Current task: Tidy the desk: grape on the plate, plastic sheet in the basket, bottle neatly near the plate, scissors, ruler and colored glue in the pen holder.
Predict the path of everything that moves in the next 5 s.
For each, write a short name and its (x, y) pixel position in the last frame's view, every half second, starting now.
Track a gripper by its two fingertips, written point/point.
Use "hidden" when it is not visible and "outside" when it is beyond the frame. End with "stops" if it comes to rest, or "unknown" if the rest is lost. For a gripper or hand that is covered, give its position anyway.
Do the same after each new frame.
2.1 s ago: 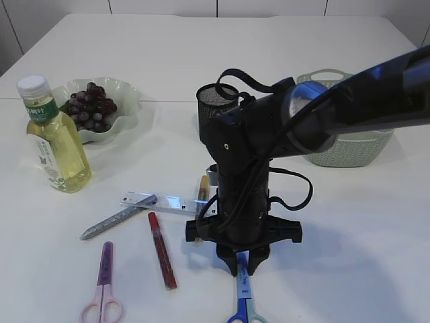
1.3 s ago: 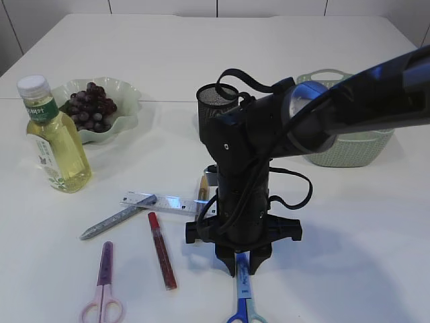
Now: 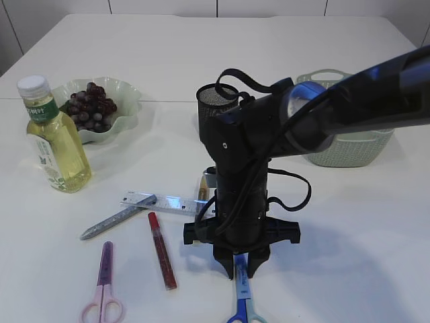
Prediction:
blue scissors: (245, 301) (245, 301) (245, 301) (245, 301) (244, 301) (247, 302) (254, 306) (258, 307) (256, 303) (247, 287) (234, 271)
robot's right gripper: (232, 273)/(250, 273) (232, 274)/(250, 273) (232, 274)/(250, 273) (233, 274)/(249, 273) (236, 274)/(247, 272) (237, 274)/(249, 272) (243, 277)/(255, 275) (246, 279)/(257, 276) (244, 273)/(255, 271) (232, 254)/(244, 252) (224, 243)/(235, 241)

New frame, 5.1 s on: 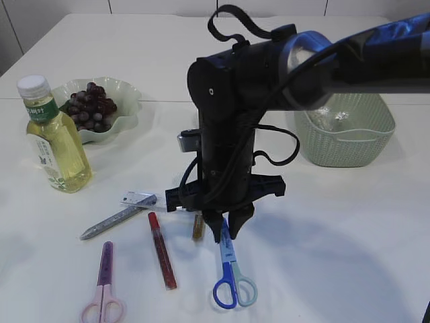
blue scissors: (232, 268) (225, 262) (213, 247) (196, 222) (191, 213) (186, 205) (180, 195) (172, 183) (162, 176) (152, 180) (146, 180)
robot's left gripper: outside outside/(9, 187) (17, 206)/(45, 203) (35, 209)/(61, 206) (67, 200)/(90, 195) (87, 198)/(107, 192) (112, 192)/(129, 183) (119, 192)/(135, 183) (146, 194)/(161, 186) (151, 197)/(167, 188) (153, 195)/(169, 186)
robot's right gripper: (220, 237)/(231, 235) (211, 223)/(223, 221) (203, 217)/(214, 215) (187, 187)/(198, 186) (184, 182)/(196, 182) (178, 164)/(189, 163) (174, 164)/(186, 164) (170, 156)/(182, 157) (162, 141)/(174, 142) (150, 144)/(163, 145) (146, 145)/(158, 147)

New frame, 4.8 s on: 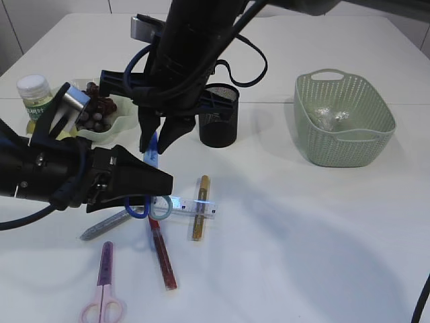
blue scissors: (149, 180) (143, 182) (140, 182) (139, 182) (139, 182) (144, 180) (143, 184) (142, 188) (143, 194) (143, 201) (136, 201)
robot's left gripper: (153, 195)/(169, 186) (155, 194)/(167, 187) (159, 192)/(162, 190) (158, 192)/(159, 191) (158, 192)/(159, 191) (162, 192)/(163, 191) (160, 194)/(161, 193) (158, 199)/(160, 198) (160, 206)/(161, 205) (163, 222)/(165, 220) (149, 212)/(151, 210)
robot's right gripper: (148, 144)/(160, 146) (143, 145)/(156, 147) (141, 144)/(153, 147) (142, 142)/(154, 144) (144, 141)/(156, 143) (144, 139)/(163, 142) (142, 133)/(160, 135) (149, 126)/(168, 127) (185, 89)/(202, 89) (218, 79)/(234, 75) (234, 71)/(248, 63)

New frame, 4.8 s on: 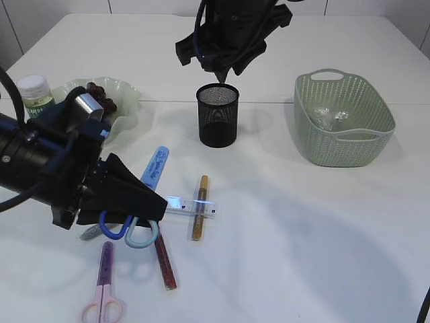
blue scissors: (141, 203) (131, 200) (120, 198) (115, 200) (127, 209) (137, 204) (149, 196) (161, 188) (165, 187) (169, 183) (176, 169)
robot's left gripper: (159, 217)/(161, 215) (133, 193)/(135, 191) (134, 208)/(136, 207) (120, 211)/(122, 209) (137, 226)/(140, 225) (149, 220)/(151, 219) (163, 211)/(165, 210) (177, 202)/(179, 200) (182, 203)/(184, 201) (184, 201)/(186, 199) (194, 187)/(197, 185)
robot's right gripper: (224, 77)/(239, 71) (239, 69)/(252, 60) (249, 86)/(262, 76) (282, 86)/(295, 74) (283, 83)/(297, 70) (281, 76)/(292, 59) (296, 112)/(303, 93) (262, 93)/(265, 71) (262, 122)/(263, 101) (267, 135)/(266, 115) (252, 130)/(251, 109)

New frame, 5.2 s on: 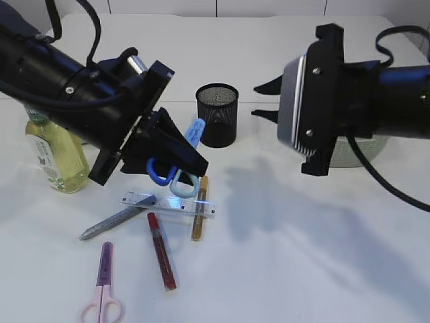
blue scissors: (179, 163) (189, 129) (197, 106) (199, 98) (200, 96) (204, 99) (213, 108) (222, 109) (226, 105) stops
robot's left gripper: (198, 177)/(201, 174) (216, 128)/(218, 124) (221, 114)/(223, 110) (224, 105)/(226, 101) (224, 105)/(226, 100) (225, 107)/(226, 102) (233, 114)/(235, 109) (247, 116)/(249, 111) (251, 112)/(253, 108) (252, 111)/(253, 106) (254, 110)/(255, 105)
robot's right gripper: (258, 109)/(261, 88) (242, 85)/(247, 63) (240, 93)/(245, 68) (234, 99)/(241, 62) (233, 100)/(239, 63) (231, 98)/(237, 60) (230, 97)/(236, 60) (230, 99)/(235, 61) (234, 101)/(241, 64) (229, 99)/(237, 62) (226, 113)/(229, 76)

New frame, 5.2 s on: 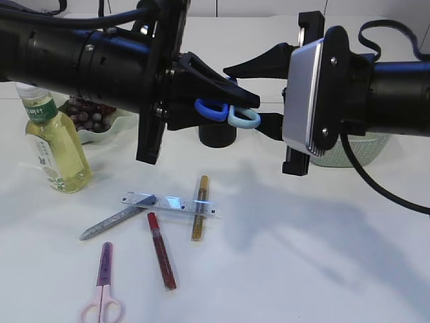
blue scissors: (228, 105) (231, 102) (232, 100) (232, 101) (232, 102) (232, 102) (234, 95) (235, 93) (221, 83) (207, 85) (206, 88)
robot's left gripper: (254, 110)/(255, 105) (256, 108)/(258, 103) (257, 104)/(259, 99) (257, 105)/(258, 100) (257, 106)/(258, 101) (256, 109)/(257, 104) (259, 101)/(260, 96) (260, 97)/(261, 92) (245, 87)/(246, 83) (229, 90)/(230, 85) (224, 87)/(225, 83)
robot's right gripper: (223, 115)/(226, 78) (222, 114)/(225, 77) (222, 109)/(226, 72) (224, 110)/(229, 74) (224, 111)/(229, 75) (226, 114)/(231, 79) (225, 126)/(229, 92) (237, 116)/(245, 85) (244, 118)/(249, 89) (233, 100)/(240, 69) (233, 81)/(240, 49)

